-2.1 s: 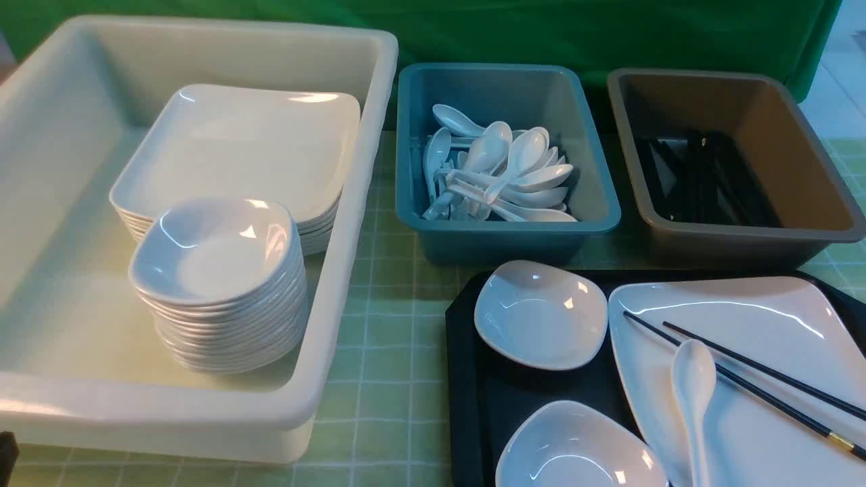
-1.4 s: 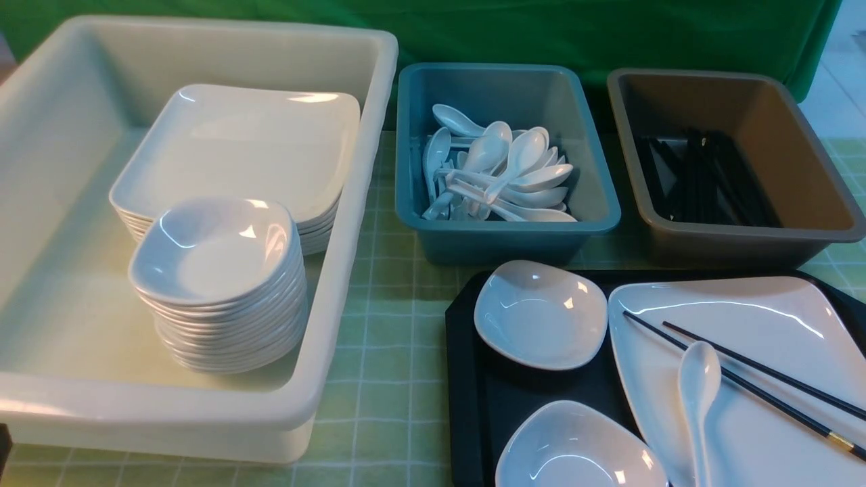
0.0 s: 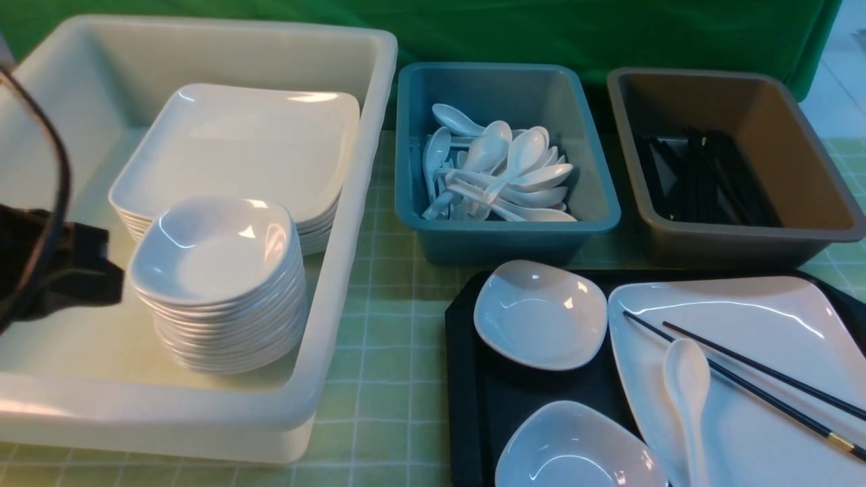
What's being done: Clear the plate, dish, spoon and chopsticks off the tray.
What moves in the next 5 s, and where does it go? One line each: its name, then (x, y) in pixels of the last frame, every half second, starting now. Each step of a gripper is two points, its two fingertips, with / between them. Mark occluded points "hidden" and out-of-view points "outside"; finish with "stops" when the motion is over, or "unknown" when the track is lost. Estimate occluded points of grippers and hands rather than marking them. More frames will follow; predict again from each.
white soup spoon: (687, 402) (691, 405) (694, 407) (660, 246) (570, 124) (517, 164) stops
black chopstick: (751, 386) (751, 386) (751, 386) (751, 386) (751, 386) (751, 386) (751, 386) (751, 386) (760, 391) (785, 115) (750, 148)
black chopstick: (769, 371) (769, 371) (769, 371) (769, 371) (769, 371) (769, 371) (767, 373) (763, 376) (763, 388) (789, 115) (757, 148)
robot's left gripper: (109, 278)/(110, 278) (417, 387)/(417, 387) (546, 393)/(546, 393) (494, 262)/(495, 262) (421, 162)/(421, 162) (431, 211)/(431, 211) (548, 348)/(548, 348) (549, 351)/(549, 351) (556, 338)/(556, 338) (636, 114)/(636, 114) (611, 173)/(611, 173)
robot's right gripper: outside (765, 445)/(781, 441) (673, 448)/(723, 441) (670, 335)/(682, 333) (548, 97)/(574, 97) (714, 216)/(719, 214) (728, 386)/(776, 352) (717, 379)/(739, 365) (723, 372)/(725, 370) (747, 51)/(750, 50) (691, 87)/(705, 84)

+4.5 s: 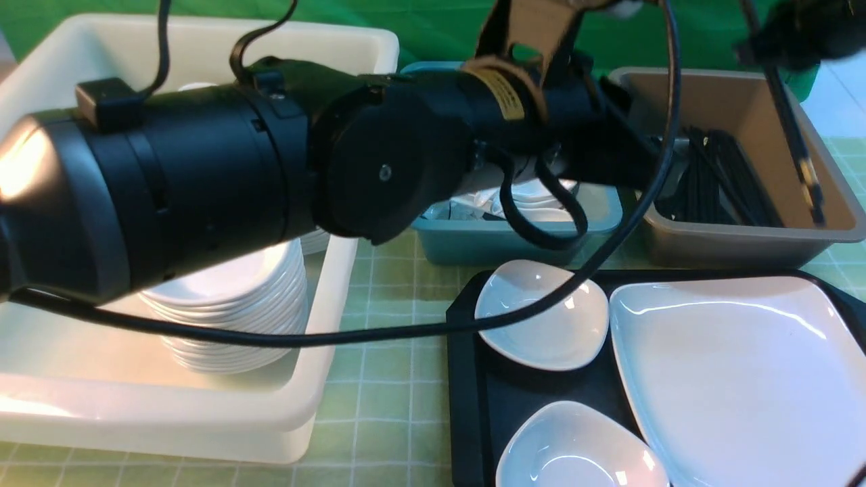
black chopstick: (785, 115) (750, 148) (717, 179) stops
black chopstick: (789, 115) (757, 148) (727, 179) stops
small white dish: (579, 456) (579, 456) (579, 456) (585, 421) (592, 386) (447, 239) (261, 169) (212, 243) stops
small white dish: (541, 315) (541, 315) (541, 315) (541, 315) (541, 315) (541, 315) (541, 315) (541, 315) (541, 315) (541, 315) (534, 280)
robot's left gripper: (636, 114)/(636, 114) (611, 173)/(611, 173) (507, 365)/(508, 365) (519, 412)/(564, 447) (540, 436)/(548, 442) (435, 165)/(438, 166) (121, 191)/(124, 190) (83, 187)/(137, 183) (435, 244)/(437, 245) (529, 338)/(565, 383) (546, 352)/(561, 373)
robot's right gripper: (747, 51)/(750, 50) (691, 87)/(705, 84) (793, 97)/(794, 97) (855, 337)/(855, 337) outside (787, 193)/(787, 193) (450, 183)/(450, 183) (480, 190)/(480, 189) (853, 244)/(853, 243) outside (824, 347)/(824, 347)

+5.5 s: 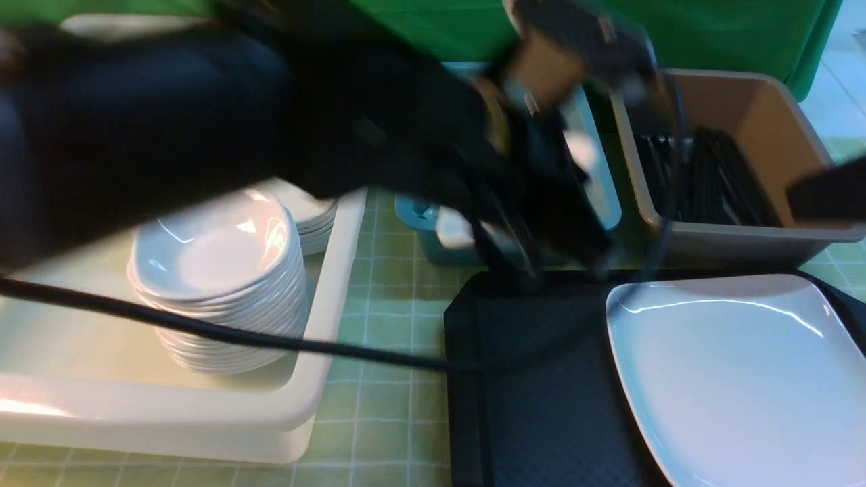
small white dish: (514, 193) (193, 157) (198, 188) (203, 219) (207, 243) stops
large white square plate: (748, 384) (748, 384) (748, 384) (748, 384) (748, 384) (749, 386) (749, 389) (721, 369) (574, 239) (382, 51) (288, 75)
robot's left gripper: (563, 199)/(565, 201) (248, 145)/(251, 146) (260, 218)/(276, 228) (299, 133)/(347, 160) (587, 294)/(596, 296) (597, 305)/(645, 321) (637, 316)/(650, 319) (648, 247)/(651, 248) (606, 87)/(609, 88) outside (42, 24)/(43, 22)
robot's right gripper: (795, 204)/(795, 204) (480, 135)/(480, 135) (424, 132)/(424, 132) (781, 57)/(781, 57) outside outside outside outside outside (735, 39)/(735, 39) outside

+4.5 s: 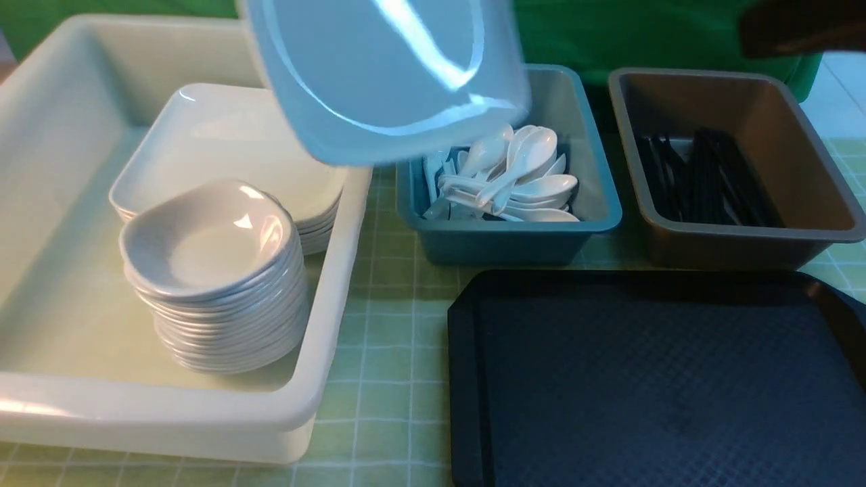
large white square plate: (382, 51) (288, 75) (218, 99) (241, 129) (223, 134) (227, 143) (237, 147) stops
robot's left gripper: outside (42, 24)/(43, 22) (104, 94)/(105, 92) (134, 165)/(151, 142) (107, 165)/(140, 138) (113, 188)/(147, 165) (110, 186)/(144, 165) outside outside outside outside
robot's right gripper: (735, 39)/(735, 39) outside outside outside outside (474, 15)/(475, 15) (475, 20)/(476, 20) outside outside outside outside

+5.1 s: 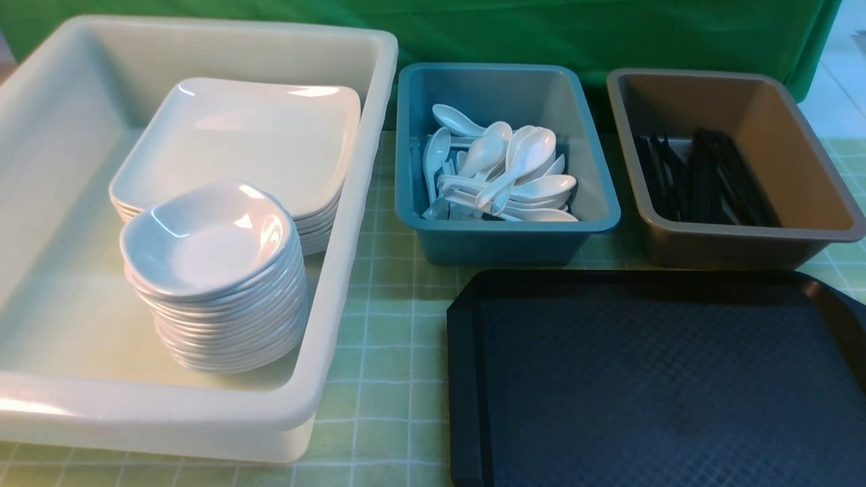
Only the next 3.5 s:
robot's left gripper: outside (10, 420)/(11, 421) (24, 443)/(27, 443) stops

